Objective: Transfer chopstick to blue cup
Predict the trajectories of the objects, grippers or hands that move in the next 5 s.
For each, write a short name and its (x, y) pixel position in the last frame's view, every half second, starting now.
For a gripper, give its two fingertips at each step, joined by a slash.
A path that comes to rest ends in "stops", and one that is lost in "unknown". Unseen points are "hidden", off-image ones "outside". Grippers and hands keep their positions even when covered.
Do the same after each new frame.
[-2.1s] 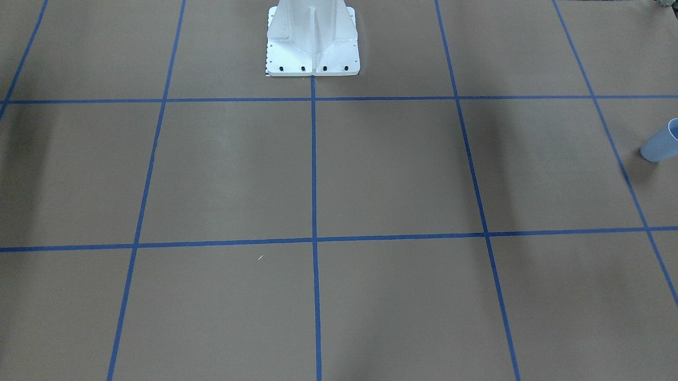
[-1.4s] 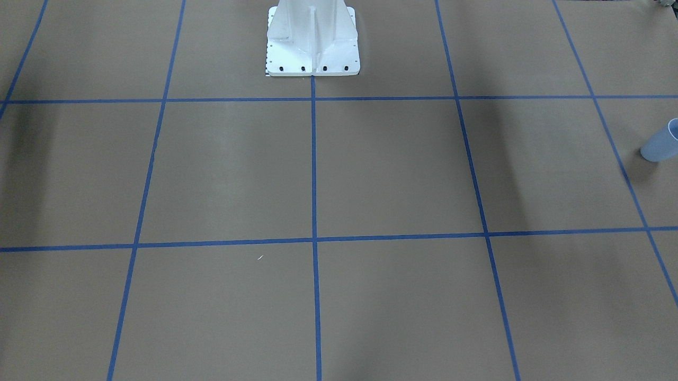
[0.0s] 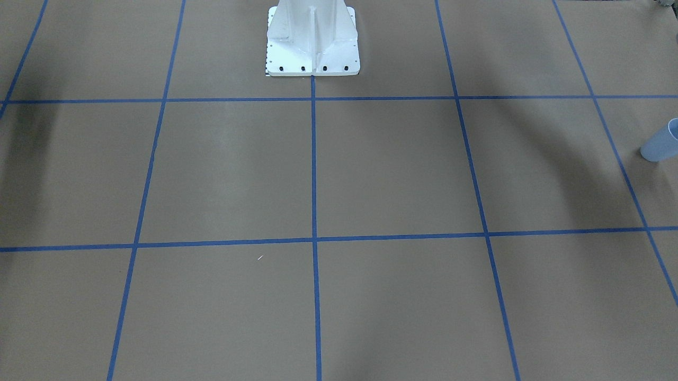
blue cup: (662, 141) (662, 141) (661, 141) (658, 141) (640, 143) (589, 148) (520, 158) (412, 177) (335, 189) (321, 188) (310, 187)
robot's left gripper: outside outside outside outside (675, 139)/(674, 139) (644, 146)/(643, 145) (535, 153)/(534, 153) (407, 166)/(405, 166) (350, 187)/(348, 187) (335, 181)/(334, 181) (326, 180)/(324, 180)

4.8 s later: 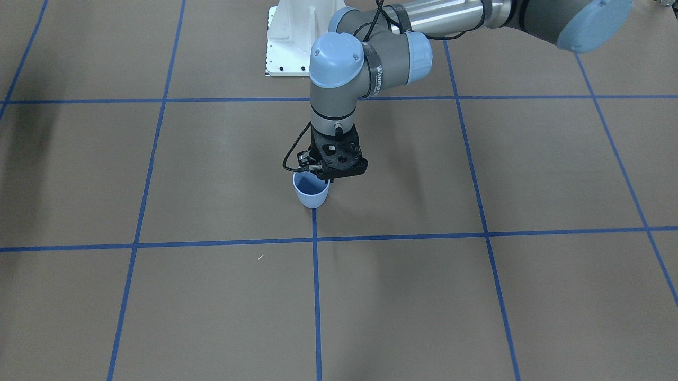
robot's left gripper: (329, 179)/(328, 179) (324, 179)/(322, 180) (332, 172)/(305, 174) (345, 163)/(305, 165) (364, 167)/(324, 170) (373, 171)/(334, 175) (376, 172)/(337, 176) stops

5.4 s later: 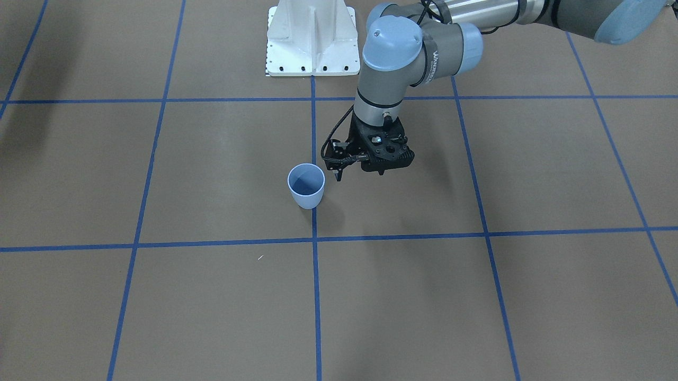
pink chopstick: hidden hidden hidden hidden hidden hidden hidden hidden (171, 148) (242, 131) (269, 139)
robot's left gripper: (378, 172)/(339, 177) (378, 172)/(340, 177) (378, 172)/(339, 177) (378, 173)/(339, 178) (377, 173)/(338, 177) (379, 174)/(341, 178) (408, 187)/(370, 187) (469, 194)/(429, 193) (514, 197)/(474, 193) (519, 197)/(479, 194) (523, 196)/(483, 193)
robot's right gripper: outside outside outside outside outside outside outside (20, 128)/(16, 126) (153, 106)/(149, 105) (234, 93)/(230, 92) (275, 109)/(271, 108)

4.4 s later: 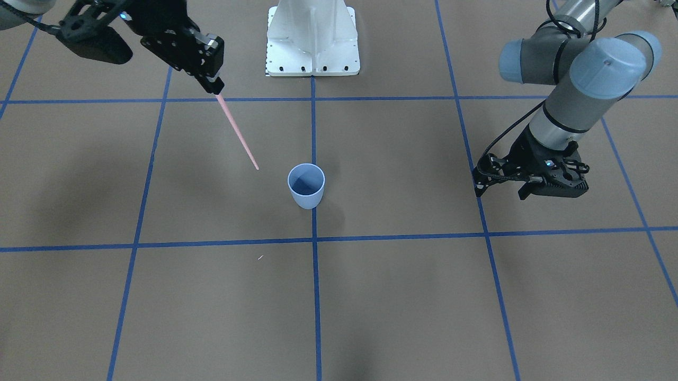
pink chopstick: (236, 129) (263, 138) (290, 146) (290, 153) (290, 160) (289, 166) stops
robot's left gripper: (518, 197)/(478, 194) (523, 196)/(483, 193) (523, 196)/(483, 193) (522, 196)/(483, 193) (522, 196)/(483, 193) (522, 196)/(482, 193) (546, 199)/(505, 195) (619, 202)/(573, 195) outside/(637, 189) outside/(648, 186) outside/(648, 184)
robot's right gripper: (219, 90)/(215, 90) (272, 108)/(268, 107) (277, 116)/(273, 115) (281, 128)/(278, 127) (286, 131)/(278, 128) (283, 131)/(249, 120) (173, 145)/(136, 132) (53, 186)/(7, 179) outside outside outside

